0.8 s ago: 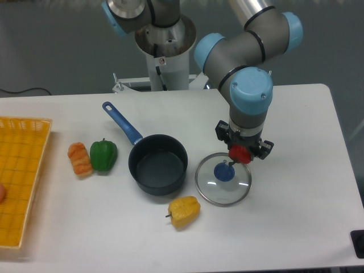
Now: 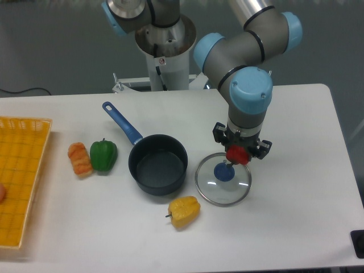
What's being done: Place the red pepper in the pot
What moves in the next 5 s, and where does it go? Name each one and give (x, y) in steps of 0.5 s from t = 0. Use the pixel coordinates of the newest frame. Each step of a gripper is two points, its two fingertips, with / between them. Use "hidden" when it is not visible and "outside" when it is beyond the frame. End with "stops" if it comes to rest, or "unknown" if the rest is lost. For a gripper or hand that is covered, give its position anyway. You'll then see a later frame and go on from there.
red pepper: (238, 155) (218, 158) (198, 161) (179, 164) (162, 166) (156, 162) (155, 163) (154, 164) (153, 166) stops
gripper: (249, 157)/(230, 149) (234, 160)/(215, 153) (214, 160)/(195, 154) (189, 165)/(170, 160) (173, 166)/(155, 161) (166, 162)/(148, 156) (165, 161)/(147, 155) (163, 163)/(145, 157) (163, 165)/(145, 159) stops

